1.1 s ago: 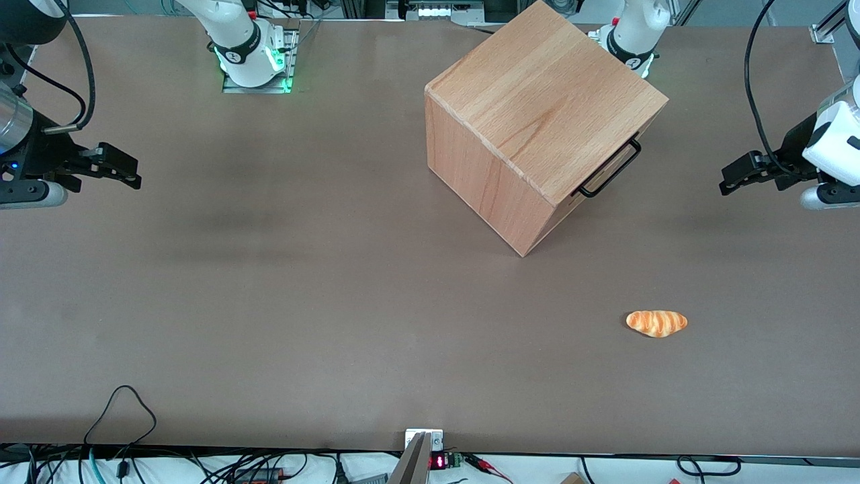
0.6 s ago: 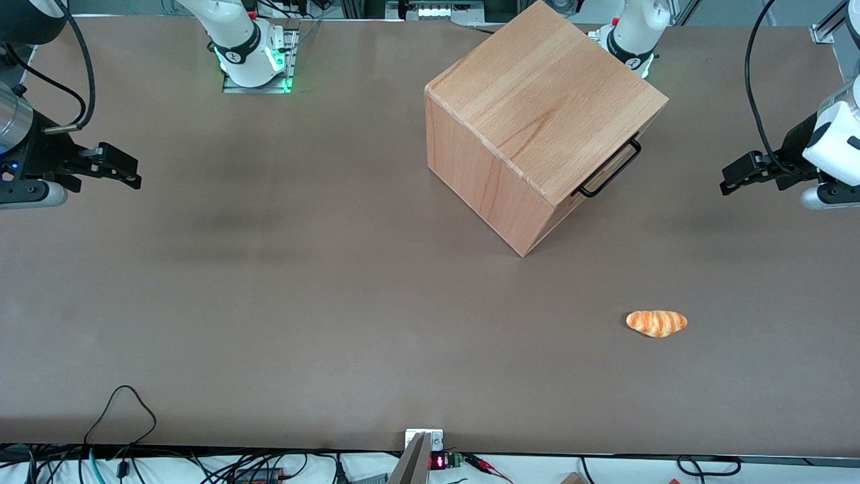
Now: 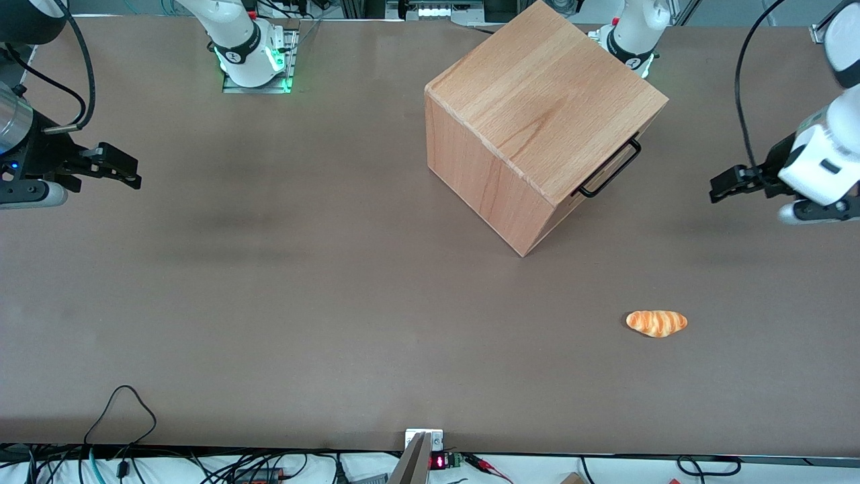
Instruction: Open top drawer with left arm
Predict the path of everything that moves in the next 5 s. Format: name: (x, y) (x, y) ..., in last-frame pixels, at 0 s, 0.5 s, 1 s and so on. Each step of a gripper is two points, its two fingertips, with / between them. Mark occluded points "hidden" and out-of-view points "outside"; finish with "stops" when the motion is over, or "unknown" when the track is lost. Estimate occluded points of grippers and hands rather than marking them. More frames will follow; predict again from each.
wooden top drawer: (551, 125) (551, 125) (551, 125) (551, 125) (551, 125) (551, 125) (551, 125) (555, 128) (588, 156) (629, 191) (630, 192)
gripper: (715, 196)/(765, 192) (675, 192)/(720, 198) (646, 187)/(685, 202) (626, 176)/(661, 197) (619, 171)/(651, 195) (619, 168)/(649, 196) (613, 169)/(643, 196) (611, 173)/(641, 200) (647, 203)/(681, 225) (690, 235)/(729, 252) (704, 233)/(746, 251)

